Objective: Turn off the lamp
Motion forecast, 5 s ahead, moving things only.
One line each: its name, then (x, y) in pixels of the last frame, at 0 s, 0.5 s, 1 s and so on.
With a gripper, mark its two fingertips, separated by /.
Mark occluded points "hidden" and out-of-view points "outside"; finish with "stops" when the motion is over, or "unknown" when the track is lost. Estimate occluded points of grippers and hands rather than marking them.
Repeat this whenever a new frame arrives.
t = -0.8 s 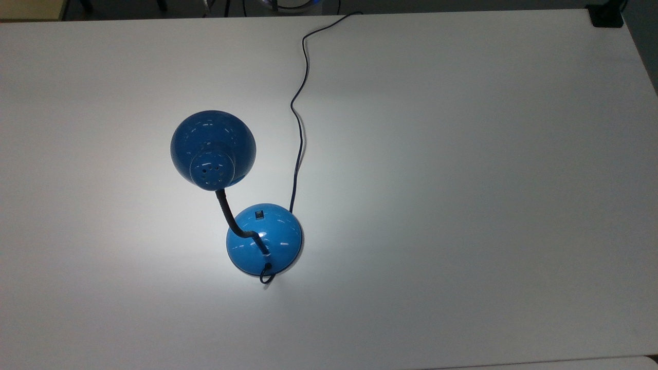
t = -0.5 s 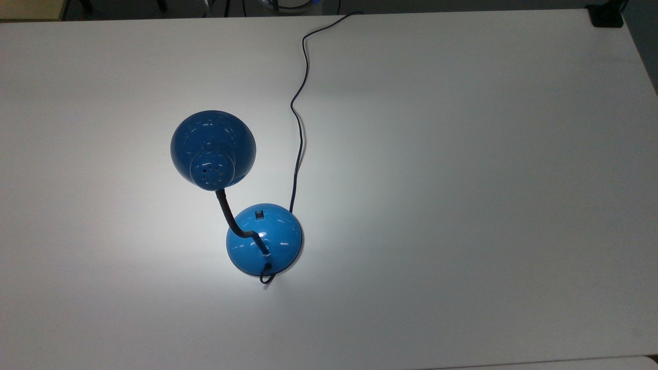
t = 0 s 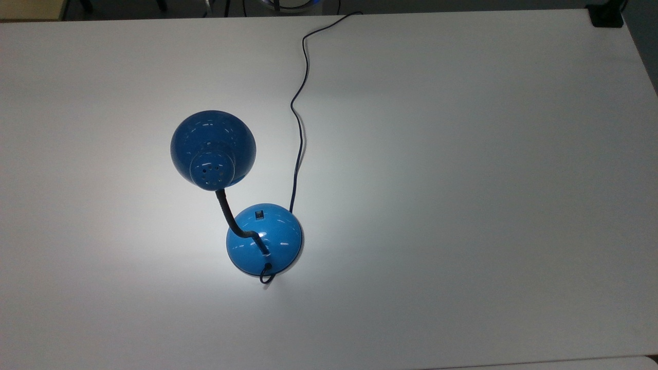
black robot gripper: outside outside outside (234, 86)/(240, 85) (242, 122)/(247, 121) (257, 170)/(262, 169) (263, 200)/(268, 200) (259, 214)/(264, 214) (252, 217)/(257, 216) stops

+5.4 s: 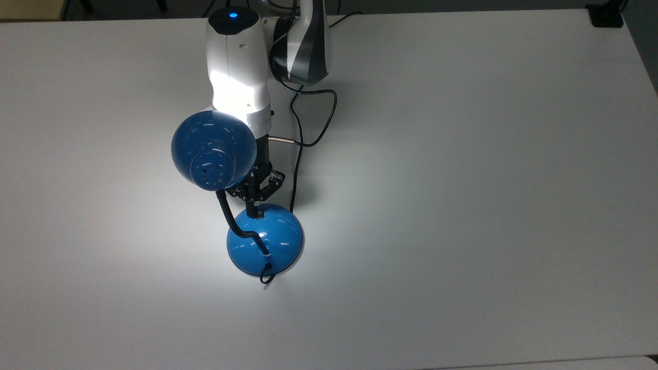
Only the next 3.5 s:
black robot gripper: (250, 217)/(255, 216) (250, 217)/(255, 216) (252, 216)/(258, 216) (254, 216)/(260, 216) (257, 215)/(262, 215) (259, 194)/(265, 195) (256, 127)/(269, 128) (237, 67)/(291, 66)

